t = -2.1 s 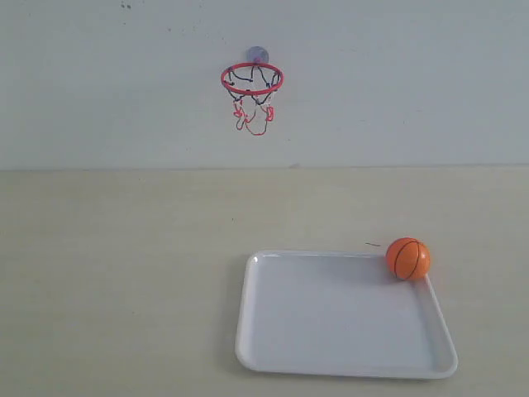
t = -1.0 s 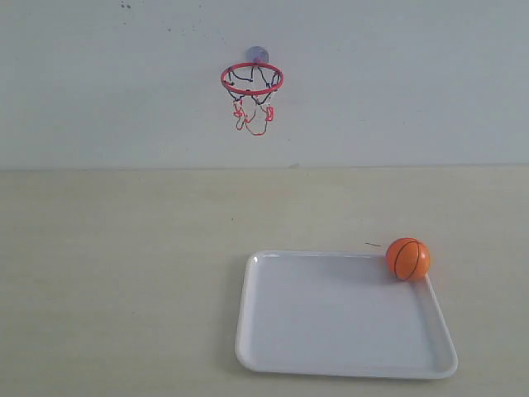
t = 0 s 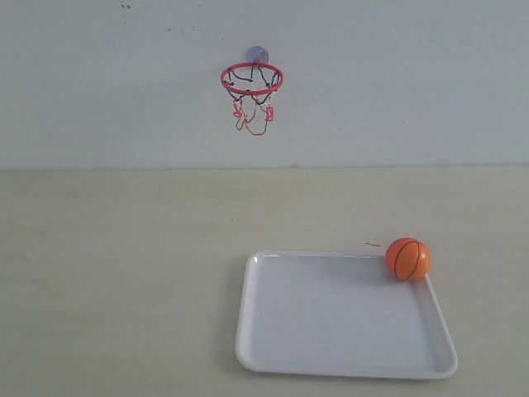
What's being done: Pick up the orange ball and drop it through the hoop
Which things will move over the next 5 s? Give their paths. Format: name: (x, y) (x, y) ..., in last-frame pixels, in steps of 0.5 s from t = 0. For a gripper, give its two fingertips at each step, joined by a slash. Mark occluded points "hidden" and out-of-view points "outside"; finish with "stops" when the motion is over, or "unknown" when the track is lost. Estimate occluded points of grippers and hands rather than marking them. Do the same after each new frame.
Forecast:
small orange basketball: (407, 259) (407, 259) (407, 259) (407, 259) (407, 259) (407, 250) (404, 198) (373, 128) (310, 87) (299, 63) (310, 49)
robot's right gripper: outside (461, 211)/(461, 211) (420, 217)/(421, 217) (402, 232)/(458, 227) (387, 247)/(435, 246) (385, 259)/(426, 260) (382, 200)/(423, 201) (344, 131)/(376, 122) (275, 71)/(301, 70) (271, 72)/(295, 58) (305, 61)/(325, 62)

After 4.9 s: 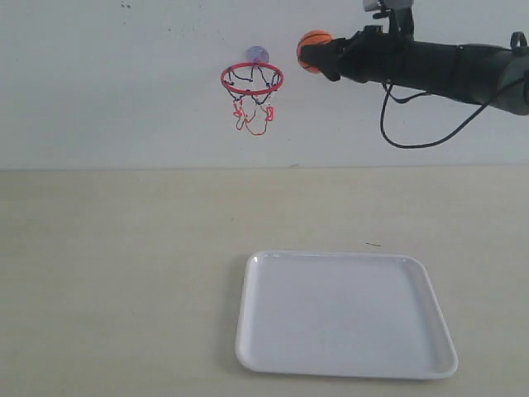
small orange basketball: (317, 51) (284, 39) (274, 56) (263, 73) (235, 101) (179, 146) (128, 176) (84, 179) (46, 179) (19, 178) (24, 173)
robot's right gripper: (301, 55)/(324, 50) (272, 38)/(292, 39) (238, 54)/(261, 49) (248, 56)/(274, 52) (261, 61)/(268, 61) (280, 50)/(281, 50) (312, 59)/(312, 59) (328, 79)/(328, 79) (366, 121)/(366, 121) (451, 228)/(451, 228) outside

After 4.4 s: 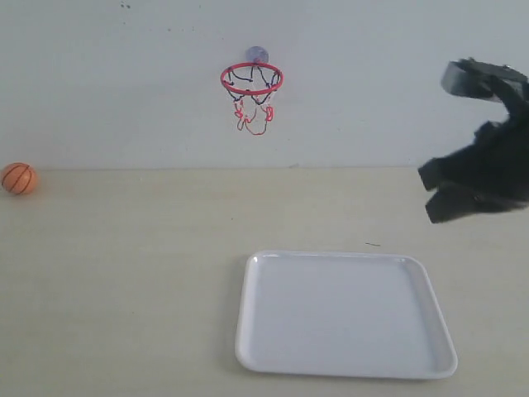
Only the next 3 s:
small orange basketball: (18, 179) (23, 174) (28, 170) (32, 165) stops
robot's right gripper: (425, 208)/(425, 208) outside outside outside outside outside outside

